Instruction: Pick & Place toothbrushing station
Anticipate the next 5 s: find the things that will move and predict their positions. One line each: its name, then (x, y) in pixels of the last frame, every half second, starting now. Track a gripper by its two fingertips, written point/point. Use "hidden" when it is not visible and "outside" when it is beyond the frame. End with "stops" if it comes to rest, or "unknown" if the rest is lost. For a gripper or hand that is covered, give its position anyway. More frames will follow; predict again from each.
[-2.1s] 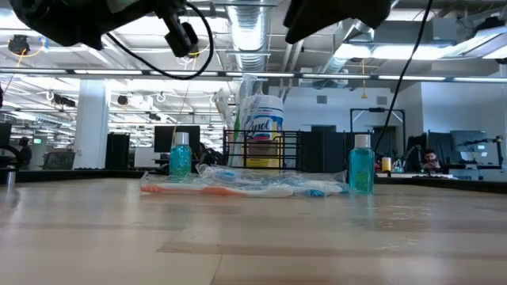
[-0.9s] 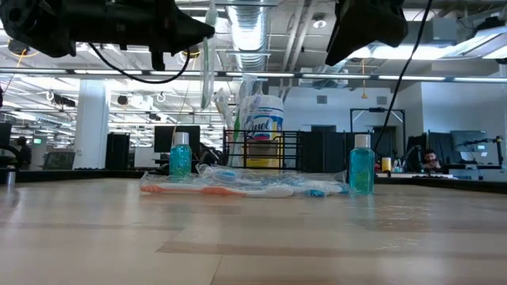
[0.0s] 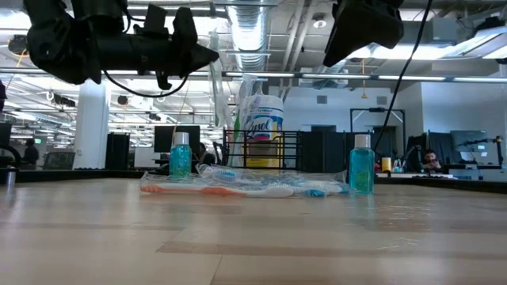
plastic-wrapped green toothbrush: (217, 81) (221, 84) (232, 96) (232, 97) (234, 106) (235, 112) (234, 121) stops
robot's left gripper: (218, 56)/(218, 56) (222, 57)/(222, 57) (233, 67)/(233, 66) (233, 65)/(234, 65) (237, 81)/(238, 81) (238, 85)/(238, 85) (239, 100)/(240, 100) (240, 101)/(241, 100) (240, 101)/(241, 100) (238, 93)/(243, 91) (233, 75)/(238, 73)

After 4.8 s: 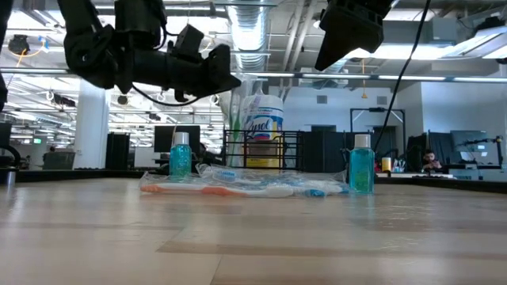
robot's left gripper: (236, 85)/(241, 83) (232, 82)/(237, 80) (233, 88)/(237, 86) (232, 84)/(236, 83) (215, 78)/(219, 76) (196, 100)/(198, 98) (189, 113)/(191, 111) (184, 121)/(189, 118) (177, 132)/(183, 129) (172, 157)/(178, 156) (173, 167)/(181, 166)

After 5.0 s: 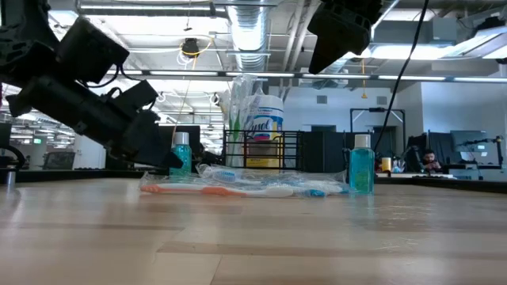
small blue mouthwash bottle: (181, 158) (181, 158) (181, 158) (182, 157) (181, 146) (179, 115) (174, 96) (169, 82) (181, 90) (191, 86) (192, 85)
robot's left gripper: (173, 167)/(181, 166) (181, 176)/(190, 177) (182, 181)/(190, 183) (185, 182)/(187, 183) (191, 168)/(193, 167) (185, 135)/(186, 134) (178, 125)/(177, 123) (178, 108)/(176, 105) (186, 120)/(185, 119) (202, 114)/(201, 112) (202, 115)/(200, 114)
robot's right gripper: (312, 71)/(315, 63) (311, 71)/(314, 63) (311, 71)/(314, 63) (311, 71)/(314, 63) (296, 67)/(300, 58) (239, 71)/(241, 66) (202, 53)/(206, 55) (185, 21)/(188, 30) (186, 30)/(188, 39) (191, 30)/(192, 41) (187, 36)/(188, 45)

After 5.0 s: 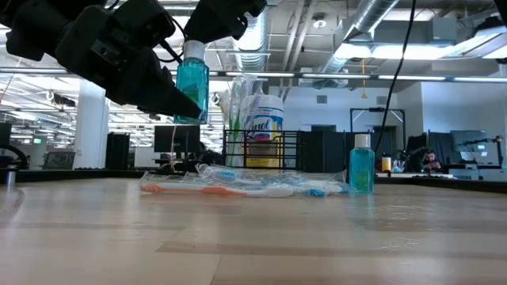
small blue mouthwash bottle: (192, 85) (194, 84) (195, 83) (195, 83) (194, 83) (198, 79) (209, 75) (237, 54) (265, 48) (277, 78) (272, 89)
robot's left gripper: (202, 115)/(200, 113) (205, 109)/(204, 107) (203, 113)/(202, 111) (203, 113)/(202, 112) (204, 112)/(203, 110) (204, 114)/(201, 110) (193, 114)/(189, 110) (177, 118)/(173, 113) stops
robot's right gripper: (188, 37)/(188, 46) (188, 42)/(189, 54) (193, 45)/(193, 56) (190, 76)/(189, 83) (188, 71)/(188, 75) (190, 70)/(190, 74) (202, 72)/(202, 76) (231, 39)/(230, 43) (263, 37)/(263, 40) (270, 74)/(271, 76) (268, 86)/(269, 88)

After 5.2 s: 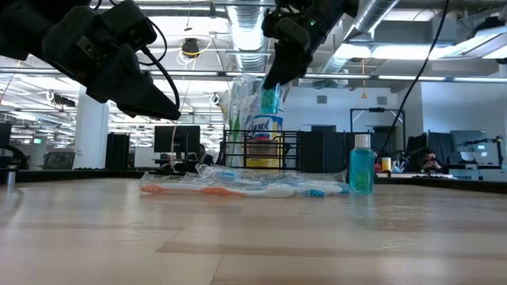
small blue mouthwash bottle: (270, 93) (264, 103) (262, 116) (262, 125) (261, 133) (261, 137) (261, 147) stops
robot's right gripper: (265, 88)/(266, 90) (259, 99)/(260, 101) (257, 112)/(258, 113) (256, 118)/(257, 119) (256, 128)/(257, 130) (256, 128)/(257, 129) (255, 138)/(256, 140) (254, 142)/(255, 143) stops

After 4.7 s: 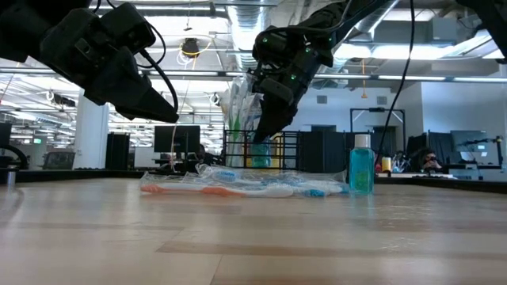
robot's right gripper: (255, 143)/(256, 144) (254, 142)/(256, 144) (255, 142)/(256, 144) (254, 135)/(256, 137) (255, 135)/(256, 138) (254, 135)/(256, 137) (254, 134)/(255, 137) (254, 134)/(256, 137) (254, 134)/(257, 139) (257, 135)/(260, 140) (260, 123)/(263, 128)

